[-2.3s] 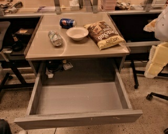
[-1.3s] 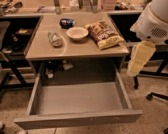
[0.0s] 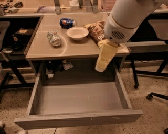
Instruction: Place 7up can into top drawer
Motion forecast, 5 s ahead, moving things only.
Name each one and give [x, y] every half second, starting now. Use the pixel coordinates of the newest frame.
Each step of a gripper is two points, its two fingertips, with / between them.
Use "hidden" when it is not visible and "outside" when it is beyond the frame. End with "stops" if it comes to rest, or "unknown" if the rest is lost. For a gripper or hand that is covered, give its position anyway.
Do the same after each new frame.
robot gripper: [99, 70]/[107, 27] [83, 60]/[92, 22] [78, 57]/[87, 20] [70, 58]/[80, 22] [55, 58]/[66, 22] [51, 58]/[62, 22] [45, 54]/[59, 20] [43, 50]/[59, 20] [40, 46]/[60, 19] [37, 42]/[59, 19] [32, 39]/[56, 21]

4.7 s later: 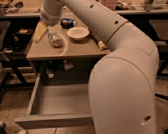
silver and green 7up can: [55, 38] [55, 38] [55, 38] [55, 38] [55, 38] [55, 38] [55, 38] [55, 38] [54, 38] [53, 36] [53, 35]
robot gripper: [35, 42]/[58, 20] [32, 39]/[56, 21] [31, 38]/[55, 22] [34, 40]/[57, 24] [36, 41]/[59, 26] [40, 42]/[60, 28] [44, 43]/[62, 30] [48, 42]/[59, 33] [48, 40]/[57, 33] [47, 39]/[56, 32] [47, 38]/[55, 30]

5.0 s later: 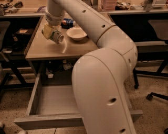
silver and green 7up can: [53, 35] [56, 39] [60, 46] [61, 46] [64, 52] [65, 55] [68, 68] [72, 81] [73, 88] [75, 93] [75, 96]
robot gripper: [47, 38]/[55, 30] [50, 43]/[58, 34] [53, 50]/[62, 42] [54, 50]/[63, 41] [57, 55]/[66, 46] [58, 59]/[67, 50] [61, 72]/[70, 63] [65, 84]/[74, 76] [67, 91]/[76, 83] [68, 95]/[77, 88] [69, 98]/[78, 91]

